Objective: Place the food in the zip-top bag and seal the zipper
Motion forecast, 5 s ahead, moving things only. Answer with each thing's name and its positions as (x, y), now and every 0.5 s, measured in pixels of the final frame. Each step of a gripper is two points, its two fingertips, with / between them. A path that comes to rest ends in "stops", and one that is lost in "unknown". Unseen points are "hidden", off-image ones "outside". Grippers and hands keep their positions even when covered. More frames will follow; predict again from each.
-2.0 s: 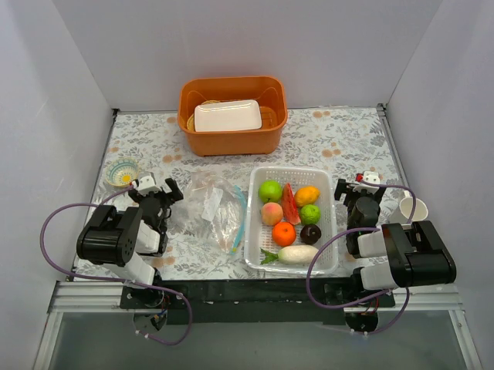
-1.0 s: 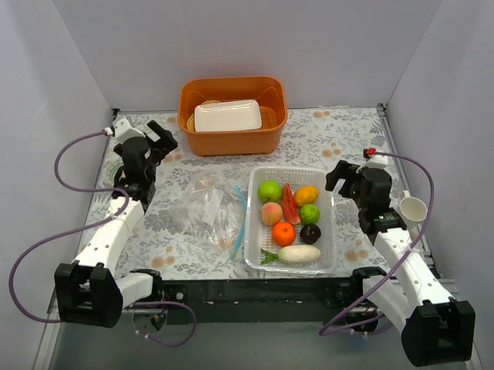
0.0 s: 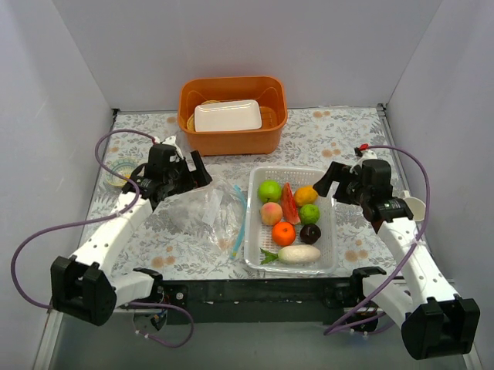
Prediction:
clear zip-top bag with blue zipper: (209, 211) (209, 211) (207, 212) (199, 216) (195, 220) (192, 223) (190, 225) (190, 226) (190, 226) (198, 215) (204, 207)
robot's left gripper: (186, 186)/(211, 178) (195, 183)/(219, 175) (206, 182)/(227, 172) (188, 196)/(210, 183) (179, 170)/(203, 158) (200, 213)/(221, 208) (207, 220)/(224, 216) (209, 226)/(220, 223) (214, 226)/(217, 226) (219, 213)/(220, 213) (223, 207)/(225, 207)
robot's right gripper: (315, 185)/(337, 191) (309, 185)/(329, 191) (306, 181)/(326, 186) (303, 183)/(322, 187) (299, 184)/(319, 188) (297, 185)/(317, 190) (297, 186)/(316, 190) (296, 187)/(316, 191) (296, 187)/(315, 191) (286, 190)/(304, 192) (251, 190)/(264, 189)

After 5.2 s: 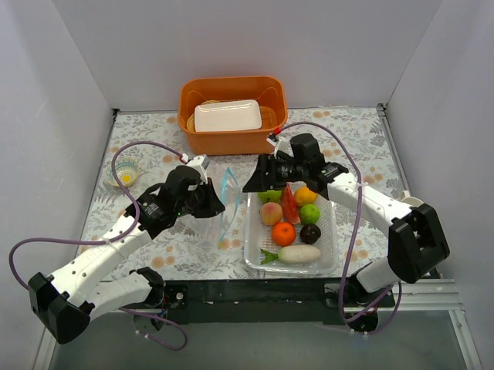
clear zip-top bag with blue zipper: (205, 206) (206, 205) (206, 205) (202, 203) (189, 193) (185, 194) (189, 197) (194, 200) stops
watermelon slice: (290, 204) (290, 204) (290, 204) (290, 204) (290, 204) (290, 204) (290, 204) (290, 204) (289, 204) (288, 202) (282, 187)
robot's left gripper: (223, 207)/(225, 207) (224, 209)/(225, 209) (224, 210)/(225, 210) (217, 216)/(218, 215) (192, 206)/(193, 206) (186, 201)/(188, 200) (194, 199)/(195, 198) (204, 201)/(205, 200) (206, 201)/(207, 200) stops
robot's right gripper: (243, 189)/(255, 188) (229, 180)/(242, 177) (237, 179)/(237, 179) (232, 186)/(232, 186) (223, 172)/(223, 172) (216, 175)/(219, 175) (240, 172)/(255, 169) (279, 201)/(294, 198) (290, 215)/(301, 214) (293, 218)/(293, 218) (289, 201)/(289, 201)

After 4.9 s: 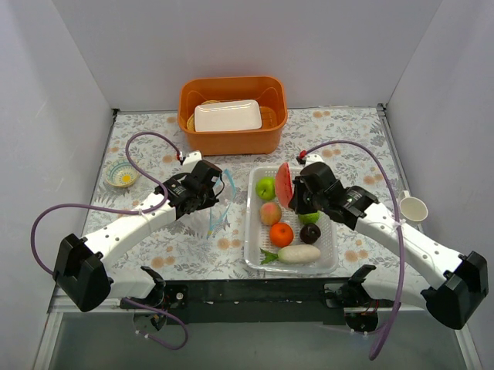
watermelon slice: (285, 187) (261, 188) (237, 199) (225, 206) (214, 204) (203, 201) stops
green apple: (267, 188) (278, 191) stops
robot's left gripper: (208, 199)/(209, 199) (207, 198)/(209, 197) (206, 195)/(208, 195) (208, 197)/(209, 197) (213, 200)/(214, 200) (214, 200)/(215, 200) (205, 192)/(206, 191) (199, 194)/(200, 193) stops
robot's right gripper: (292, 204)/(292, 204) (273, 203)/(273, 203) (250, 214)/(250, 214) (238, 218)/(238, 218) (226, 208)/(226, 208) (212, 206)/(212, 206) (206, 208)/(214, 207) (223, 189)/(234, 186) (260, 199)/(282, 198) (271, 194)/(295, 194) (268, 192)/(291, 191)

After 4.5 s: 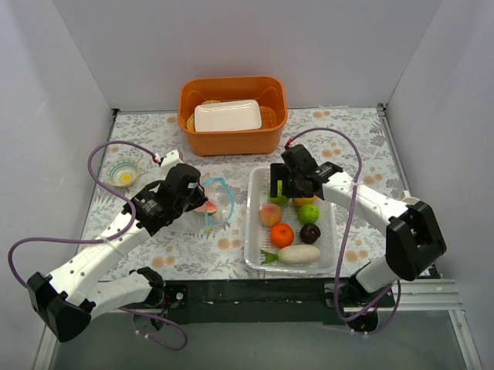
watermelon slice: (199, 202) (200, 202) (201, 202) (201, 202) (202, 202) (202, 202) (203, 201) (203, 201) (198, 198) (194, 197) (190, 197)
green apple: (279, 193) (279, 193) (278, 193) (278, 193) (278, 191) (276, 187) (268, 184) (242, 192) (220, 203) (207, 207) (205, 206)
robot's left gripper: (201, 194)/(203, 193) (202, 195)/(203, 194) (203, 194)/(204, 194) (204, 194)/(205, 194) (204, 194)/(206, 194) (205, 194)/(207, 193) (207, 194)/(208, 193) (207, 194)/(208, 193) (204, 191)/(206, 190) (198, 190)/(199, 189) (190, 187)/(191, 186)
robot's right gripper: (271, 194)/(295, 194) (268, 192)/(291, 191) (268, 194)/(290, 192) (268, 194)/(290, 191) (269, 194)/(289, 191) (269, 188)/(290, 184) (262, 186)/(280, 184) (236, 193)/(252, 192) (205, 205)/(220, 201) (210, 195)/(230, 188) (225, 195)/(238, 190)

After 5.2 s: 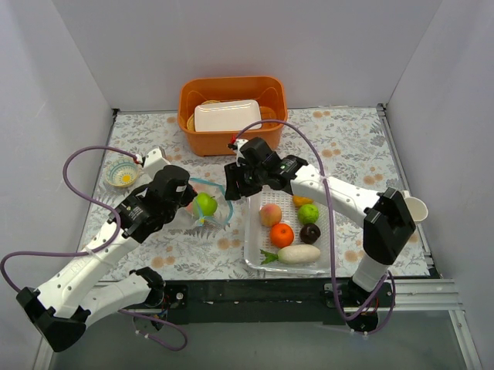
clear zip-top bag with blue zipper: (191, 202) (191, 201) (186, 189) (177, 167) (178, 180) (178, 194) (180, 206) (186, 207) (189, 207) (191, 209) (192, 210)
watermelon slice: (188, 197) (188, 197) (190, 184) (189, 158) (184, 179) (179, 199) (175, 217) (175, 216) (176, 213) hidden hidden
green apple: (205, 205) (203, 205) (194, 188) (172, 166) (169, 188) (166, 209) (162, 228) (160, 225) (164, 224) (167, 224) (168, 224)
robot's left gripper: (188, 186)/(190, 185) (186, 184)/(187, 183) (184, 182)/(185, 182) (174, 168)/(175, 167) (176, 162)/(177, 161) (193, 194)/(195, 194) (175, 180)/(177, 180) (187, 190)/(189, 190) (199, 196)/(200, 196) (207, 196)/(209, 196) (214, 200)/(216, 200)
robot's right gripper: (226, 198)/(237, 193) (227, 207)/(234, 204) (223, 196)/(223, 196) (207, 162)/(207, 162) (213, 170)/(213, 170) (214, 177)/(215, 177) (204, 177)/(204, 176) (223, 201)/(223, 201) (226, 181)/(241, 178) (274, 195)/(296, 194) (280, 218)/(302, 216)

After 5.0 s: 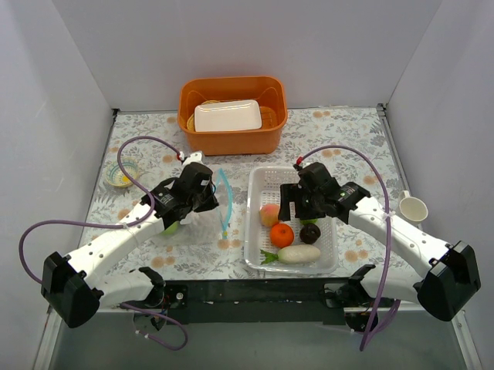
peach: (270, 215) (270, 215) (270, 215) (269, 209) (268, 206) (268, 206) (268, 206) (268, 205) (264, 194) (253, 188) (244, 186)
white plastic basket: (291, 220) (291, 220) (291, 220) (292, 211) (290, 206) stops
yellow mango: hidden hidden (303, 196) (293, 190) (289, 184) stops
bumpy green lime: (308, 214) (308, 214) (308, 214) (305, 205) (303, 197) stops
orange fruit: (282, 235) (282, 235) (282, 235) (283, 229) (283, 223) stops
dark purple fruit: (310, 234) (310, 234) (310, 234) (310, 224) (309, 215) stops
white radish with green leaves: (295, 254) (295, 254) (295, 254) (298, 246) (299, 239) stops
robot's right gripper: (279, 217)/(302, 215) (297, 214)/(321, 214) (288, 187)/(311, 187) (277, 172)/(299, 168) (275, 178)/(296, 174) (268, 200)/(287, 196) (262, 205)/(280, 201) (264, 204)/(277, 202) (263, 196)/(276, 194) (249, 188)/(261, 186) (243, 188)/(255, 186)

